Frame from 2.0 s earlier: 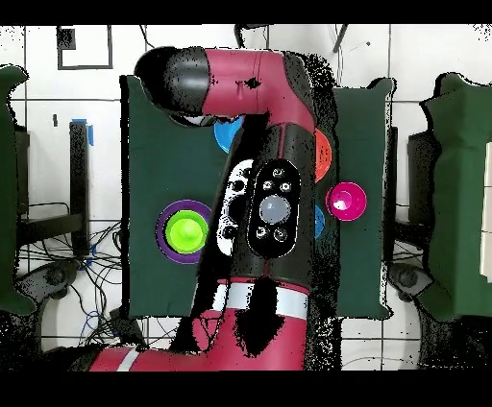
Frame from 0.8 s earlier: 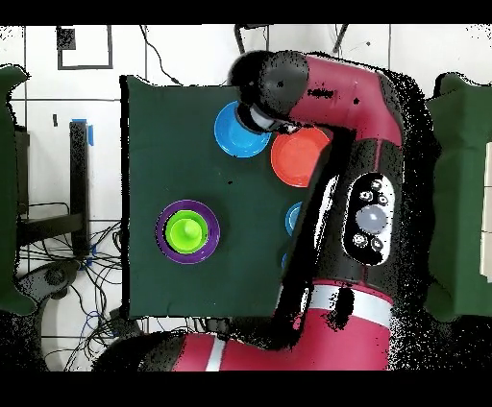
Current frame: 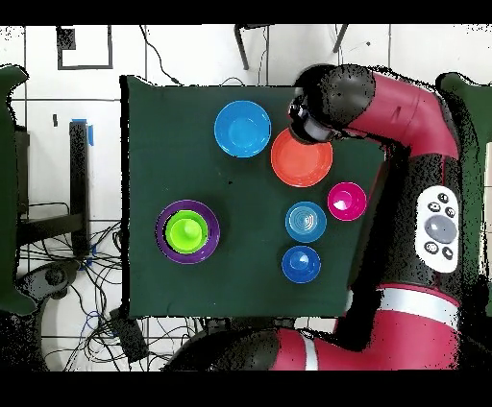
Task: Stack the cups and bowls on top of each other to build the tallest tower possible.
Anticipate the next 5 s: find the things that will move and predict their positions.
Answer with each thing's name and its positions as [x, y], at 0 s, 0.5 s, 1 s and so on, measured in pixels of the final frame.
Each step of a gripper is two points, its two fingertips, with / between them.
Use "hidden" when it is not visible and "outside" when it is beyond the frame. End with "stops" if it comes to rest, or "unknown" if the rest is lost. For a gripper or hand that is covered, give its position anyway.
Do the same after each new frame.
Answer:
gripper: [309, 118]/[325, 126] [318, 118]/[334, 126] [308, 128]/[322, 135] [305, 147]/[319, 153] [316, 167]/[331, 171] [320, 178]/[334, 182] [314, 183]/[328, 186] [314, 185]/[327, 188] [314, 185]/[328, 188] [323, 184]/[338, 186] [340, 184]/[355, 186]

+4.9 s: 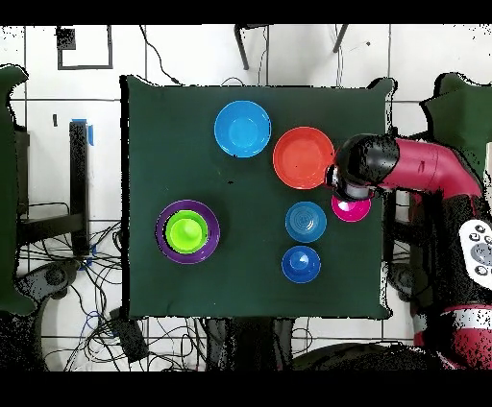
gripper: [337, 183]/[353, 186] [343, 192]/[358, 195] [331, 203]/[345, 206] [322, 202]/[335, 205] [321, 199]/[335, 202] [331, 192]/[345, 195] [334, 193]/[348, 196] [328, 196]/[342, 199] [323, 198]/[337, 200] [333, 197]/[334, 197] [339, 190]/[339, 190]

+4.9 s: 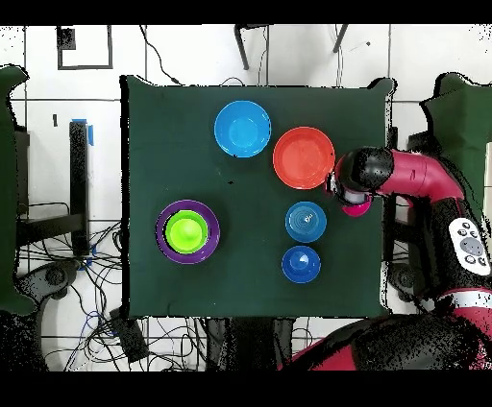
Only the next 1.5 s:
pink cup: [354, 198] [349, 192] [329, 180] [282, 167]
gripper: [339, 191]/[339, 191] [332, 187]/[332, 187] [310, 176]/[310, 176] [262, 163]/[262, 163]

